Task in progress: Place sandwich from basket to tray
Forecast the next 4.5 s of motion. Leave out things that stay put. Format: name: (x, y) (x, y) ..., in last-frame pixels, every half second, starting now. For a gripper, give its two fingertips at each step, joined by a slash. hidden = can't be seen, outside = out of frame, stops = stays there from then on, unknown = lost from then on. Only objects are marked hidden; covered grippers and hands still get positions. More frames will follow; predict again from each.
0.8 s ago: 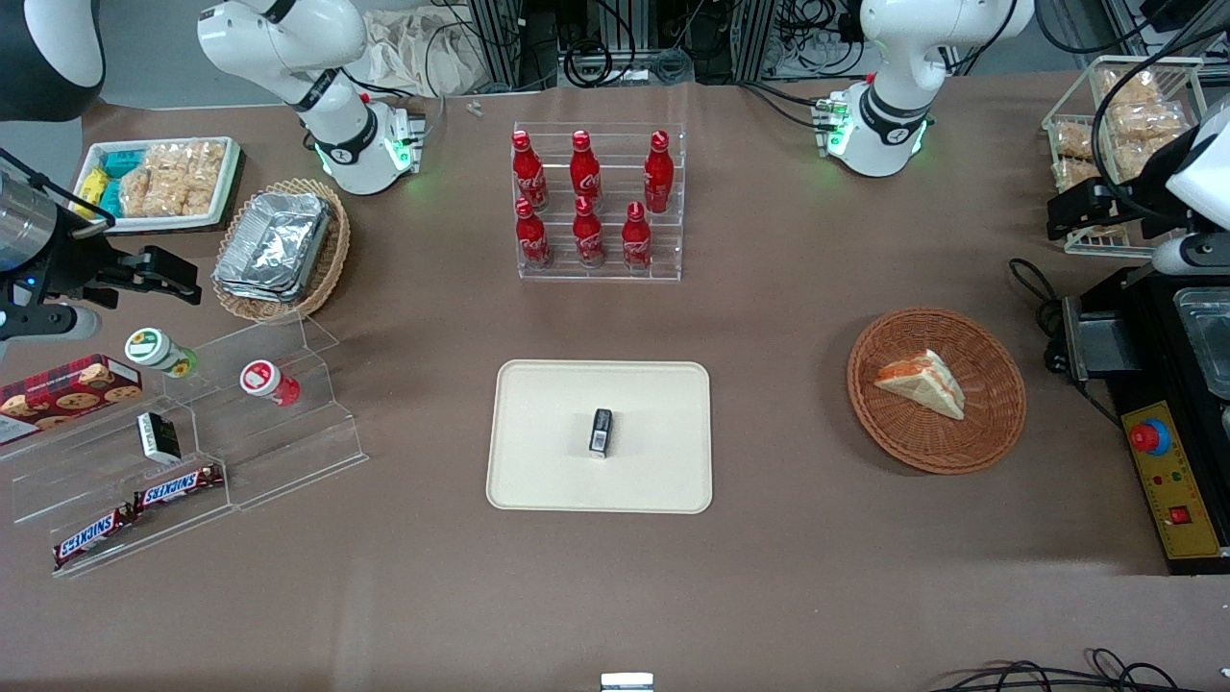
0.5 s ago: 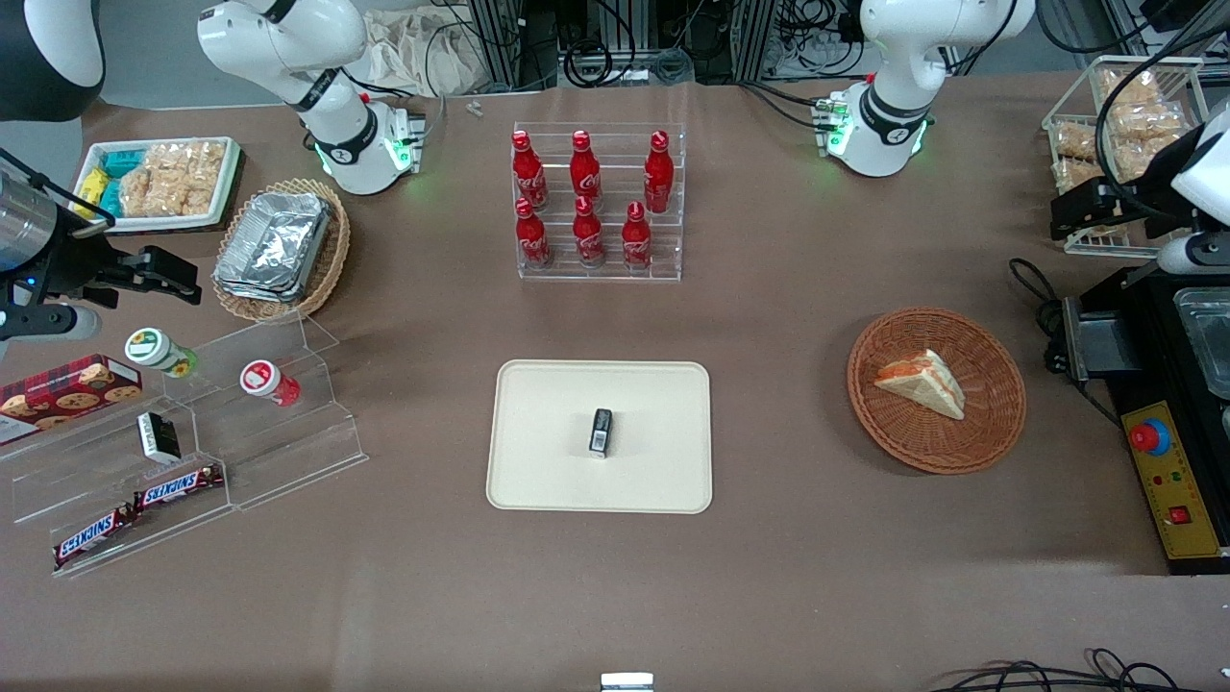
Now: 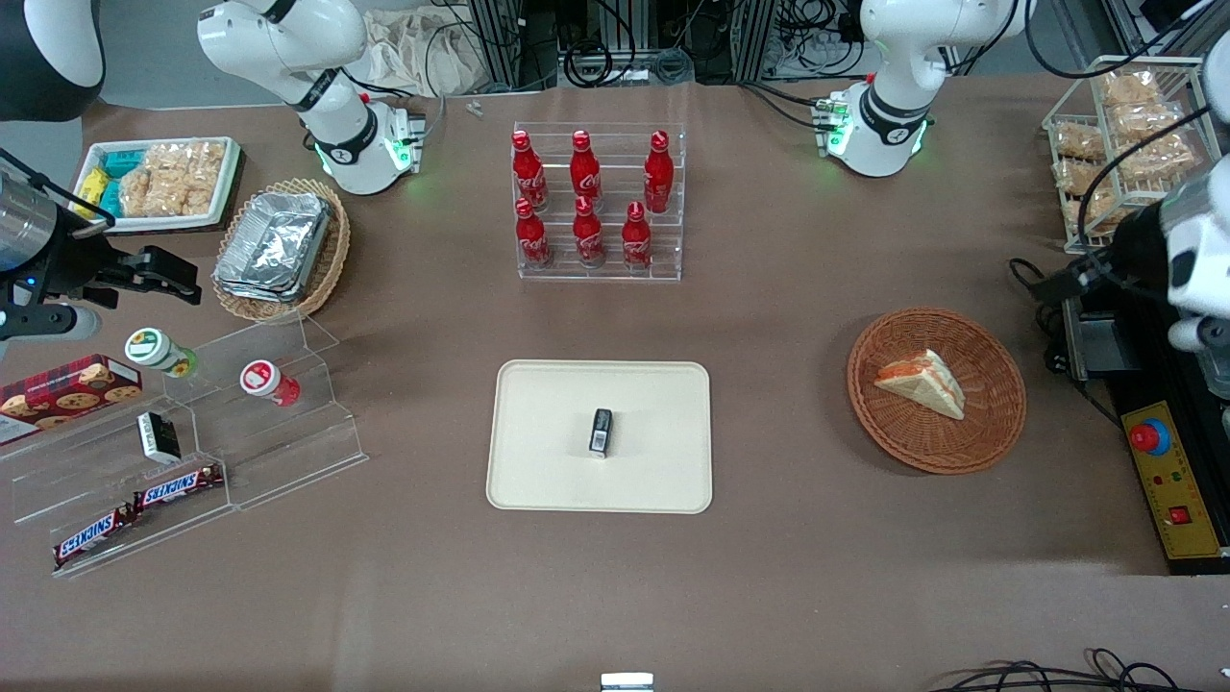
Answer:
triangular sandwich: (922, 383) (922, 383) (922, 383) (853, 387) (780, 392) (715, 397) (700, 405) (688, 411) stops
gripper: (1040, 297)/(1102, 258) (968, 377)/(990, 326) (925, 386)/(942, 343) (935, 374)/(943, 355) (824, 376)/(833, 368) (708, 382)/(720, 380) (687, 392)/(696, 392) (669, 412)/(709, 412) (743, 435)/(804, 422) (869, 388)/(939, 374)

